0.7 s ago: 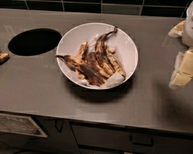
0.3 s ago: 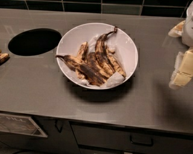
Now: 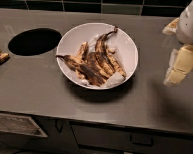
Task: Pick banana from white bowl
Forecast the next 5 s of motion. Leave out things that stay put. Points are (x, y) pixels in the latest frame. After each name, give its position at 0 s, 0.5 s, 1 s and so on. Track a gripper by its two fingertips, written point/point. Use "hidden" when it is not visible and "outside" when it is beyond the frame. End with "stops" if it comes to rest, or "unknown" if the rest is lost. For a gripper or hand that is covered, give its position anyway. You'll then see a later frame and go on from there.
robot gripper: (169, 85)/(165, 32) (151, 85)/(145, 33) (138, 81)/(134, 32) (128, 78)/(125, 30) (120, 76)/(116, 29) (103, 78)/(103, 32) (89, 80)/(94, 37) (80, 83)/(89, 41) (80, 82)/(91, 47) (80, 80)/(92, 51) (78, 76)/(89, 50)

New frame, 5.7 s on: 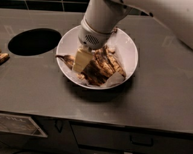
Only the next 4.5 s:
robot gripper: (76, 72)/(86, 49) (78, 72)/(87, 51) (80, 76)/(90, 54) (80, 78)/(90, 56) (80, 79)/(89, 56) (80, 79)/(89, 56) (81, 79)/(89, 57) (82, 77)/(88, 61) (83, 74)/(88, 62) (84, 72)/(89, 61)

